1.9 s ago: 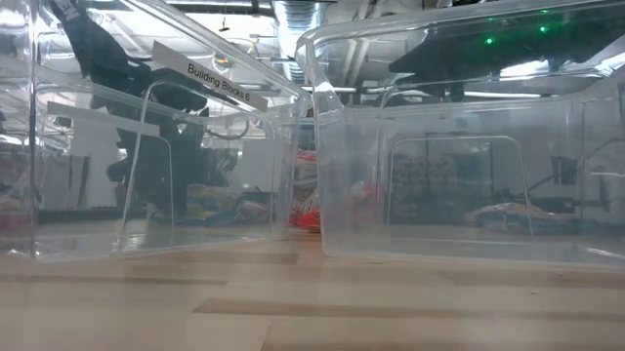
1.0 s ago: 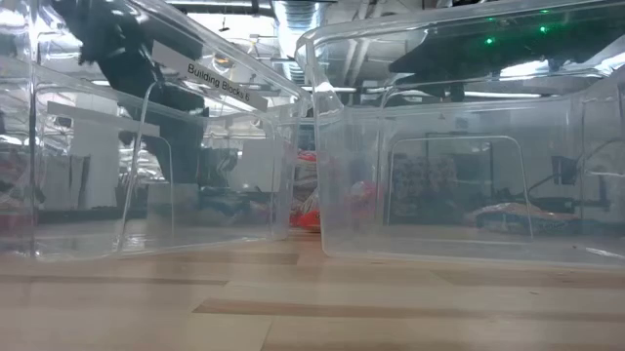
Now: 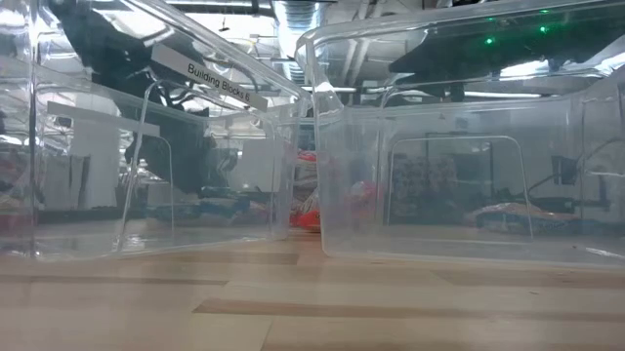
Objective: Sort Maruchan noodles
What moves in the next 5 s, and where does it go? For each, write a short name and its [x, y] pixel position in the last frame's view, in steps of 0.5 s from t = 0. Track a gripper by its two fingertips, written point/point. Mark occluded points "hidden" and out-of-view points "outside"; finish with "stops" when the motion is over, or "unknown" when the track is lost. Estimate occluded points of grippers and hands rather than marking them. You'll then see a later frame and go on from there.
blue soy sauce ramen packet: [209, 211] [209, 212] [209, 212] [203, 193] [205, 149] [201, 50] [169, 15] [160, 167] [162, 204] stops
robot's left gripper: [192, 188]/[201, 190] [188, 197]/[204, 198] [188, 218]/[200, 220] [186, 197]/[186, 197] [195, 123]/[195, 123] [233, 26]/[233, 26] outside [192, 7]/[186, 2] [218, 33]/[215, 31] [213, 59]/[211, 52] [211, 60]/[209, 52]
robot's right gripper: [386, 67]/[394, 83] [386, 67]/[394, 83] [386, 68]/[394, 84] [386, 68]/[394, 84] [386, 67]/[394, 83] [386, 67]/[394, 83] [386, 67]/[394, 83] [386, 67]/[394, 83] [386, 67]/[394, 83] [404, 97]/[420, 108] [485, 188]/[511, 188]

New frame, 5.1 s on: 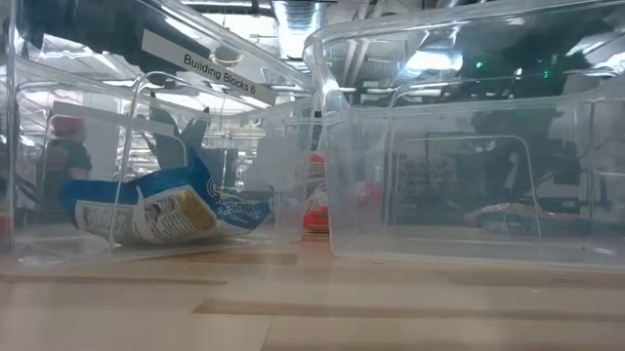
blue soy sauce ramen packet: [533, 220] [533, 220] [503, 170] [473, 119] [391, 91] [296, 68] [236, 72] [228, 120] [225, 138] stops
robot's left gripper: [211, 61]/[209, 52] [211, 62]/[208, 54] [211, 63]/[209, 54] [211, 63]/[209, 55] [211, 62]/[209, 54] [211, 64]/[210, 57] [211, 64]/[210, 57] [211, 64]/[209, 57] [211, 65]/[209, 57] [211, 64]/[210, 56] outside
robot's right gripper: [484, 198]/[510, 197] [495, 227]/[520, 222] [507, 221]/[508, 221] [437, 124]/[437, 124] outside outside outside/[248, 1] outside/[295, 25] [378, 58]/[388, 66] [407, 64]/[415, 77] [405, 66]/[413, 78]

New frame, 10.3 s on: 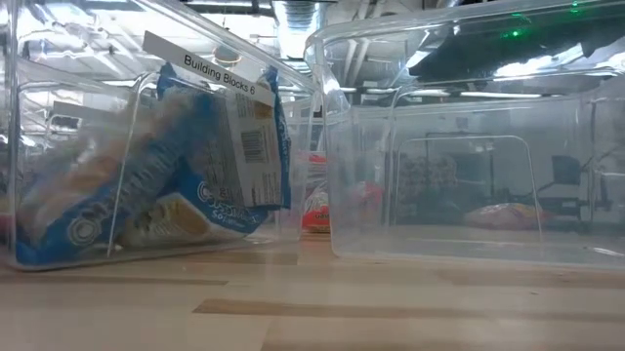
maroon ramen packet: [509, 215] [509, 215] [509, 215] [509, 215] [509, 215] [489, 183] [448, 114] [420, 25] [476, 111] [512, 219] [512, 219]
robot's left gripper: outside outside [197, 24]/[196, 23] [190, 19]/[190, 18] [190, 22]/[190, 21] [190, 23]/[190, 22] [190, 23]/[190, 22] [190, 23]/[190, 22] [190, 28]/[190, 27] [190, 29]/[190, 28] [194, 46]/[194, 45]
robot's right gripper: [406, 71]/[414, 82] [406, 71]/[414, 82] [420, 82]/[441, 92] [479, 184]/[509, 181] [486, 220]/[514, 211] [491, 213]/[492, 213] [443, 103]/[443, 103] outside/[455, 1] outside outside outside

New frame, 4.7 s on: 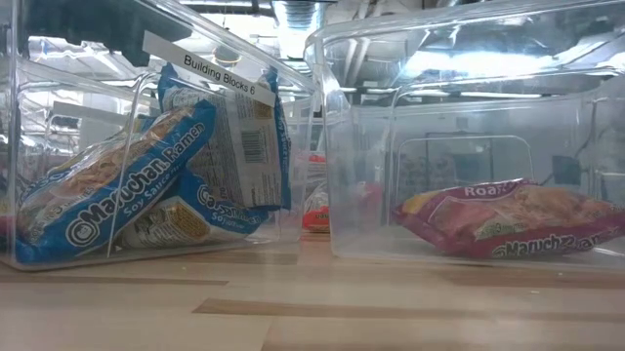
robot's left gripper: [190, 29]/[190, 28] [199, 73]/[200, 72] [239, 117]/[240, 117] [262, 143]/[262, 143] [254, 172]/[254, 172] [280, 154]/[280, 154] [268, 164]/[268, 164] [267, 176]/[267, 176] [274, 182]/[274, 182] [256, 192]/[256, 192] [245, 194]/[245, 194]
robot's right gripper: outside outside [396, 20]/[396, 26] stops

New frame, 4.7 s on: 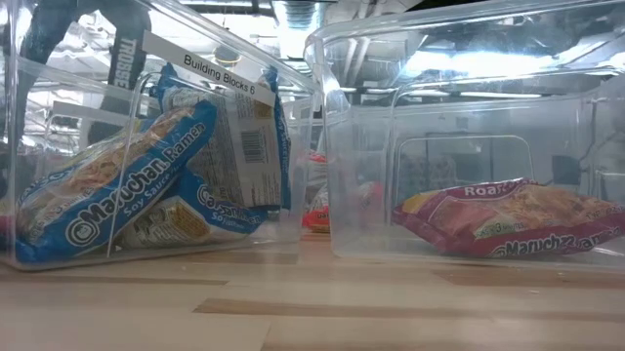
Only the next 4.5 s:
robot's left gripper: [250, 193]/[250, 193] [231, 197]/[231, 197] [218, 178]/[218, 178] [242, 129]/[242, 129] [231, 125]/[231, 125] [202, 160]/[206, 160] [189, 191]/[200, 192] [187, 212]/[197, 218] [185, 200]/[185, 201] [197, 115]/[197, 115]

